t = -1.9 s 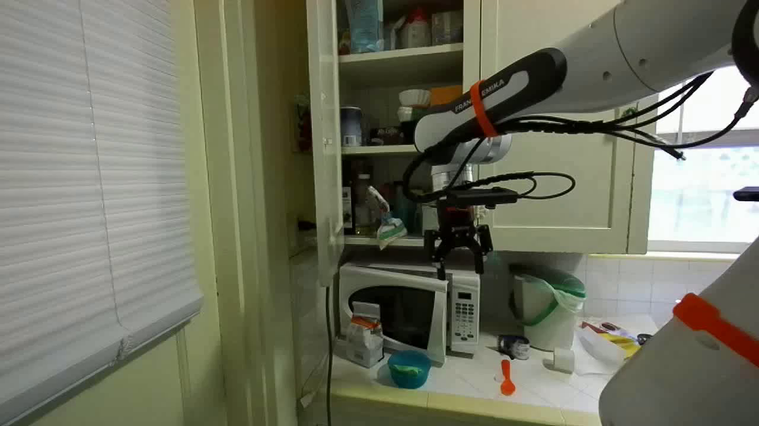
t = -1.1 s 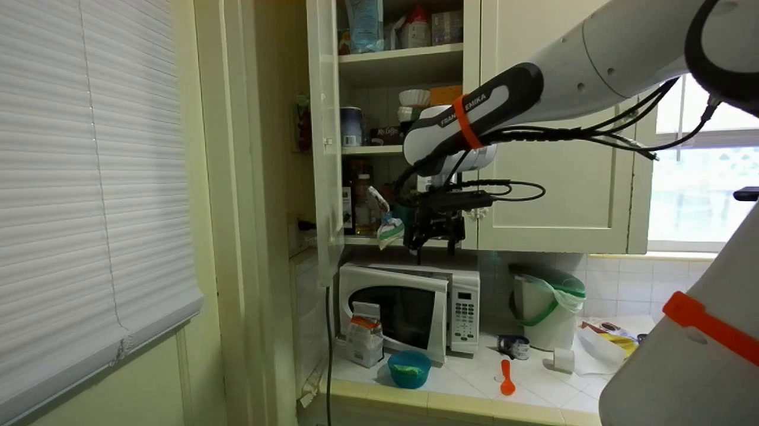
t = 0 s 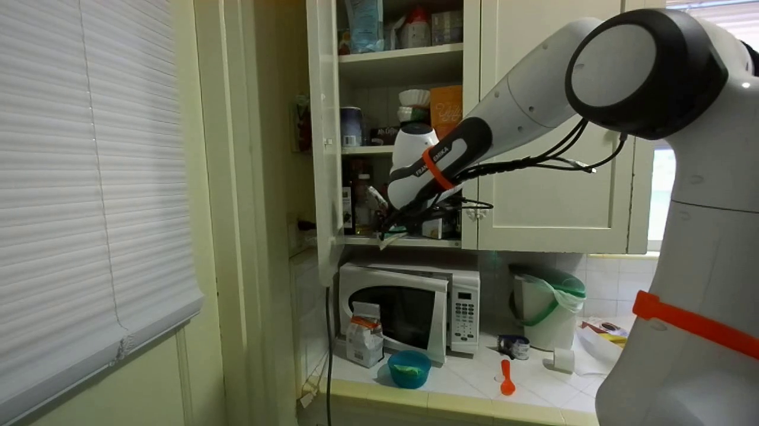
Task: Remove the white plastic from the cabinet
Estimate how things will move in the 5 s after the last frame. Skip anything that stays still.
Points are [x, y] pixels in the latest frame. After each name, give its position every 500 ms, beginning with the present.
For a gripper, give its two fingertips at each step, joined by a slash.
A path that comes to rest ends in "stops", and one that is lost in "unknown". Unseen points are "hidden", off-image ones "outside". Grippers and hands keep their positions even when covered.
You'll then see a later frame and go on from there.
gripper: [410, 233]/[383, 239] [416, 226]/[389, 230] [418, 224]/[390, 226] [412, 227]/[384, 228] [405, 228]/[378, 231] [400, 229]/[376, 233] [392, 232]/[382, 233] [390, 232]/[385, 233] [394, 235]/[389, 236] [401, 241]/[396, 242] [413, 249]/[408, 249]

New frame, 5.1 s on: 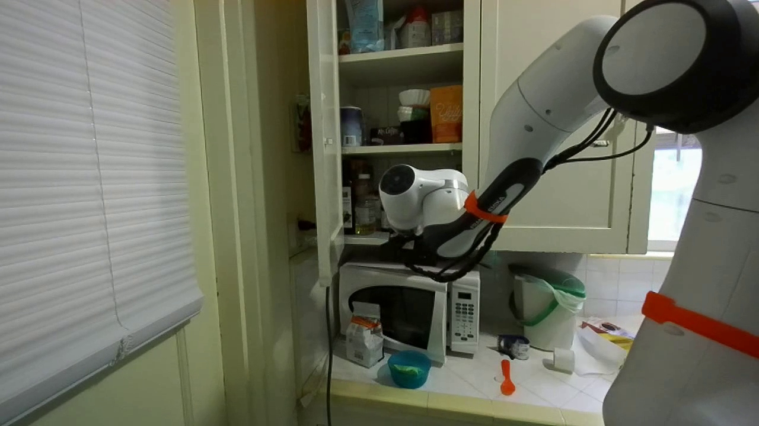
white plastic bag with blue clip: hidden hidden hidden hidden hidden [512, 315] [522, 330] [528, 341] [526, 349] stops
gripper: [419, 252]/[414, 252] [440, 261]/[435, 259] [464, 278]/[458, 277] [484, 294]/[479, 292] [496, 307]/[491, 304] [513, 328]/[509, 325] [526, 346]/[522, 342] [530, 350]/[524, 345] [534, 354]/[515, 340] [529, 345]/[503, 327] [527, 346]/[496, 329]

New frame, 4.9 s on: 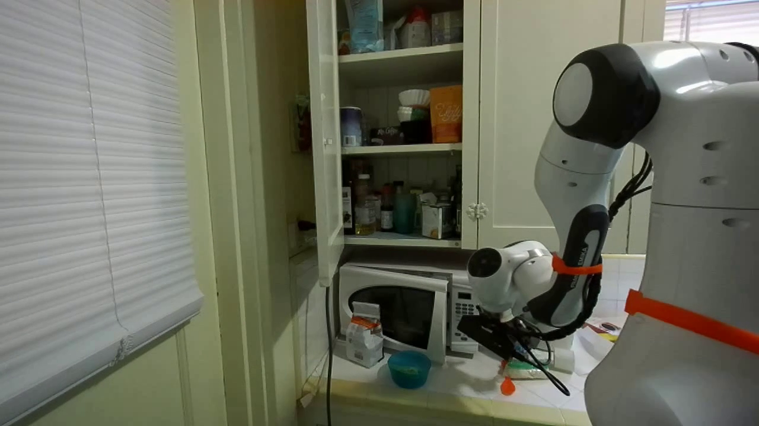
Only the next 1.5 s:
gripper: [526, 345]/[496, 328] [541, 347]/[506, 336] [550, 331]/[513, 324] [542, 313]/[505, 308]

